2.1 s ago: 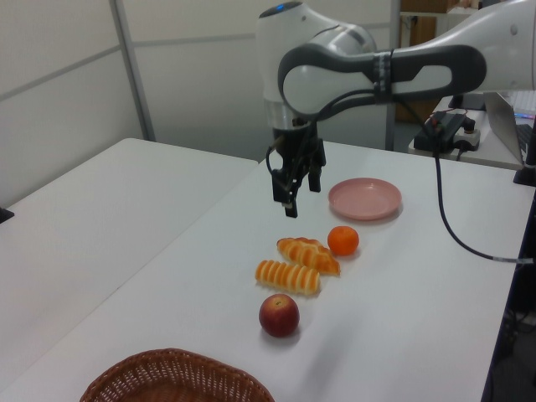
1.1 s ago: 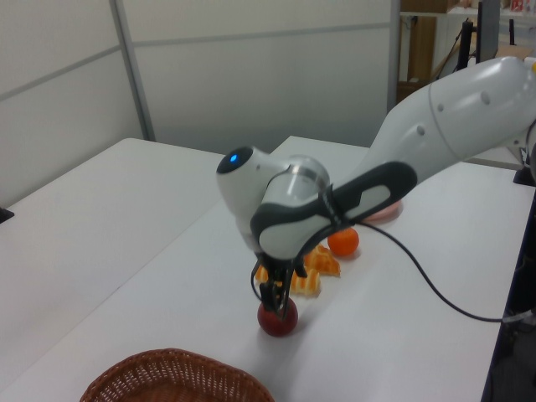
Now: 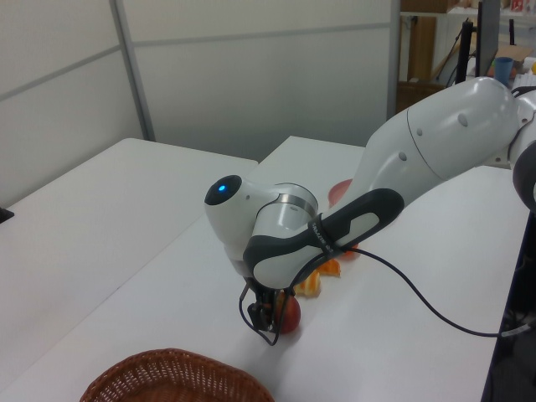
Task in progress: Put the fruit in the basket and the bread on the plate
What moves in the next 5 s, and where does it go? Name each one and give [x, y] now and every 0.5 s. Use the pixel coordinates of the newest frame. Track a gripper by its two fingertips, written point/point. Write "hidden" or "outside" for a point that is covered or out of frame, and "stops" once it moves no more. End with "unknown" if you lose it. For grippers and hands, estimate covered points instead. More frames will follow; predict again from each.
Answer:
red apple: [281, 313] [283, 309] [257, 292] [213, 323] [194, 391] [136, 400] [114, 400] stops
striped bread roll: [287, 277] [287, 277] [287, 277] [287, 277] [287, 277] hidden [287, 277] [287, 277] [287, 277] [286, 278] [277, 260]
gripper: [288, 297]/[273, 332] [293, 297]/[278, 329] [269, 283]/[249, 314] [224, 314]/[197, 351] [224, 377]/outside [240, 320]/[209, 363] [298, 229]/[279, 256] [310, 246]/[294, 272] [316, 254]/[300, 281] [310, 273]/[295, 300] [293, 267]/[284, 277]

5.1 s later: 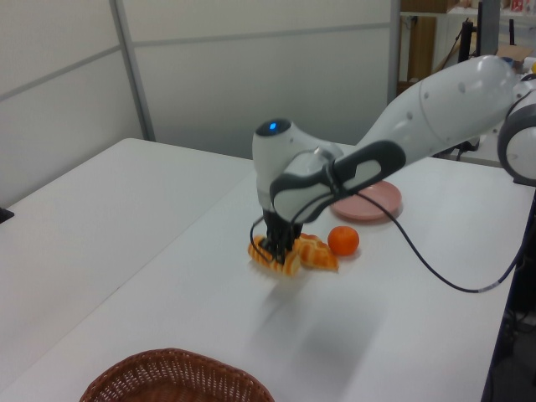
striped bread roll: [275, 255] [300, 200] [349, 201] [363, 187] [374, 182] stops
pink plate: [365, 199] [365, 199] [365, 199] [370, 191] [370, 189] [367, 188] stops
gripper: [287, 257]/[280, 264] [311, 201]/[305, 205] [360, 202]/[354, 204] [377, 187]/[371, 189] [386, 183]/[380, 184] [389, 183]/[372, 188] [391, 165]/[368, 176] [351, 213]/[332, 231] [360, 223]/[342, 244] [356, 231]/[337, 252] [354, 230]/[335, 250]

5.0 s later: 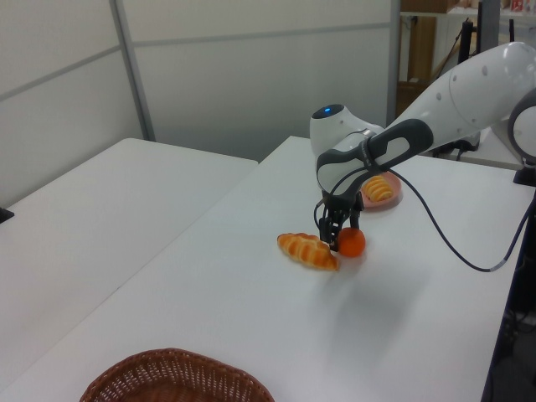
orange: [350, 242] [352, 238] [329, 241] [268, 292] [235, 356] hidden [178, 400] stops
gripper: [353, 230]/[334, 250] [354, 233]/[340, 250] [335, 223]/[319, 240] [269, 285]/[248, 309] [233, 343]/[209, 376] [221, 371]/outside [256, 264]/[228, 296] [308, 214]/[283, 234] [320, 222]/[293, 239] [326, 241]/[301, 260] [320, 249]/[301, 262]

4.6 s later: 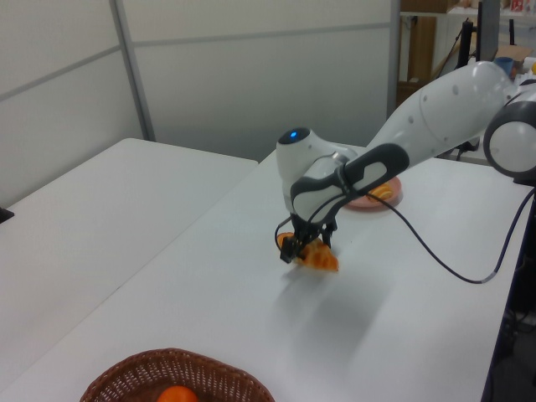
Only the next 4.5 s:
croissant: [308, 251] [307, 245] [347, 189] [363, 183] stops
gripper: [326, 248]/[301, 268] [319, 244]/[302, 254] [352, 189]/[344, 191] [369, 186]/[361, 187] [376, 171]/[351, 175] [341, 186]/[315, 200] [323, 182]/[304, 206] stops

